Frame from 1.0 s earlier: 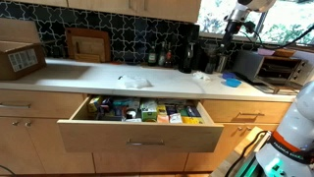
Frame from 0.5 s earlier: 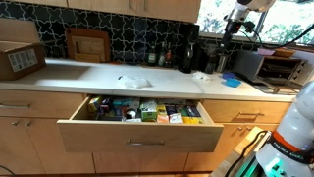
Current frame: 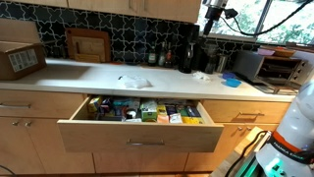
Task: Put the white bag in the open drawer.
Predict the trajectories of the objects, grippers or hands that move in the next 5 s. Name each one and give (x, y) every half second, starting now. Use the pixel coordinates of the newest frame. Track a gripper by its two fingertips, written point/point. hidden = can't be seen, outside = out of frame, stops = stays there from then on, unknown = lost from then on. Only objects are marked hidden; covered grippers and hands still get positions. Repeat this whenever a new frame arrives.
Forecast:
white plastic bag: (134, 82) (134, 82) (134, 82) (134, 82) (134, 82) (134, 82) (136, 82) (140, 83) (144, 84) (155, 89) (175, 98)
gripper: (204, 41)/(204, 43) (177, 39)/(179, 43) (171, 41)/(172, 44) (163, 48)/(163, 52) (153, 66)/(151, 71) (150, 72)/(146, 77) (147, 75)/(143, 80) (143, 79)/(141, 82) (145, 82)/(145, 82) (160, 80)/(159, 80) (184, 90)/(184, 90)

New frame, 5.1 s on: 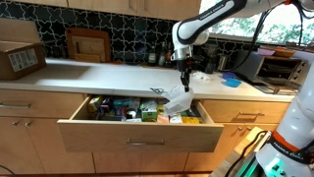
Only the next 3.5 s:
white plastic bag: (178, 100) (195, 114) (196, 115) (189, 113) (183, 111) stops
gripper: (188, 92)/(188, 92) (208, 106)/(208, 106) (198, 105)/(198, 105) (185, 103)/(185, 103) (171, 102)/(171, 102) (166, 96)/(164, 98) (169, 82)/(167, 85) (181, 71)/(179, 71)

